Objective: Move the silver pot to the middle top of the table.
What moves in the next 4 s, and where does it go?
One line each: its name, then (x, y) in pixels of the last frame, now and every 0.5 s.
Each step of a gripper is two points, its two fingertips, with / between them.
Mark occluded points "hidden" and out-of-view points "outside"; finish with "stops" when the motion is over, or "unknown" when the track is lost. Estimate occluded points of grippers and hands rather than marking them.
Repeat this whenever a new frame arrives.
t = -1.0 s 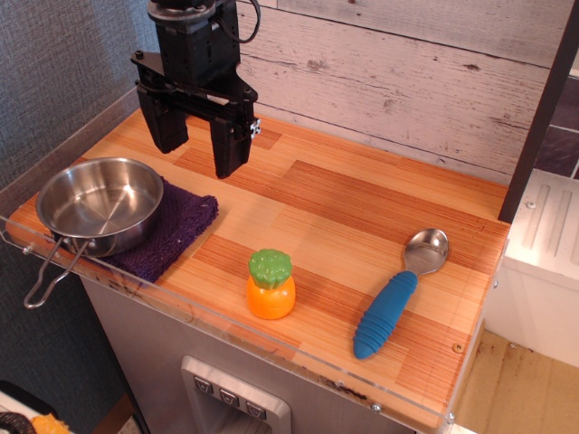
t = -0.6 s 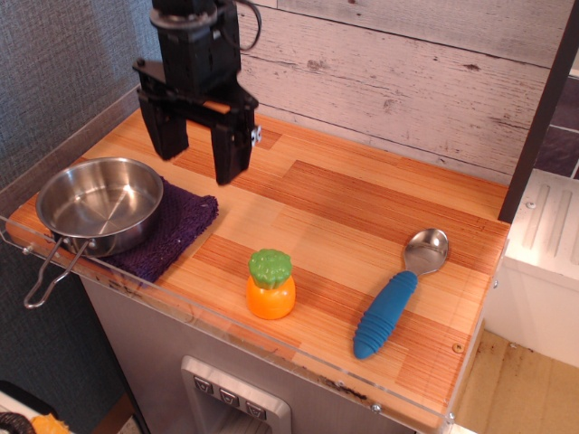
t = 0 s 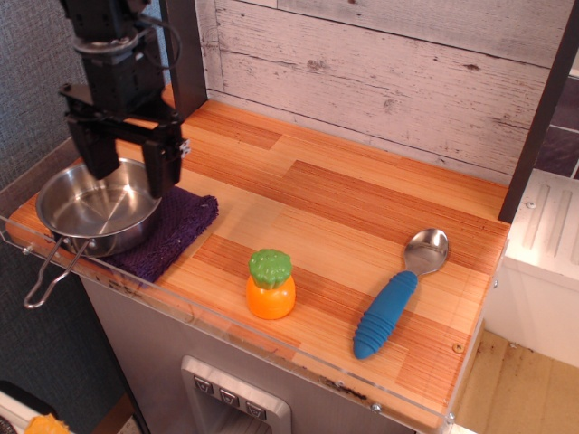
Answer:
silver pot with wire handle: (99, 211) (99, 211) (100, 214) (122, 200) (215, 166) (283, 171) (312, 165) (325, 174) (327, 175)
black robot gripper: (104, 174)/(161, 193) (117, 212)/(171, 229) (141, 225)/(159, 234) (156, 196)/(171, 204) (254, 163)/(268, 169) (320, 173)/(333, 180) (352, 175)/(365, 180) (342, 168)/(383, 181) (271, 130)/(337, 148)

